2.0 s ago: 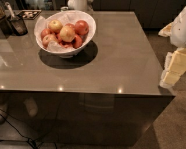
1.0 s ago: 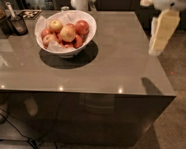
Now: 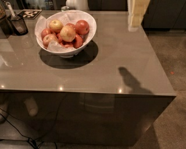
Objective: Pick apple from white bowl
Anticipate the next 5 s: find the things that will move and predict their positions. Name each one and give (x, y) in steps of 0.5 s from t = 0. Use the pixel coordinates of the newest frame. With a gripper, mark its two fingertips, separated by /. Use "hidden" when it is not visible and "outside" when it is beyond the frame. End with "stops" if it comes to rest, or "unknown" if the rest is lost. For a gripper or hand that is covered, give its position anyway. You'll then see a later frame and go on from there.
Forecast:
robot gripper: (133, 30)/(122, 0) (117, 18)/(109, 0) (111, 11)/(103, 0) (102, 14)/(95, 0) (90, 20)/(83, 0) (89, 21)/(81, 0) (85, 24)/(76, 0) (82, 27)/(72, 0) (81, 29)/(69, 0) (79, 31)/(67, 0) (80, 31)/(67, 0)

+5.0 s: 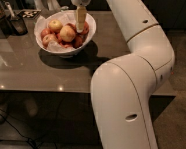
yellow-red apple: (67, 34) (67, 34) (67, 34) (67, 34) (67, 34) (66, 34) (65, 34) (65, 34) (65, 34) (65, 31) (64, 25)
robot gripper: (80, 31)/(67, 0) (76, 40)/(60, 9) (75, 43)/(57, 11) (72, 41)/(60, 15) (72, 45)/(57, 20) (73, 49)/(55, 24) (71, 49)/(57, 30) (70, 48)/(58, 31) (69, 48)/(58, 32) (69, 45)/(58, 29) (67, 37)/(57, 23)

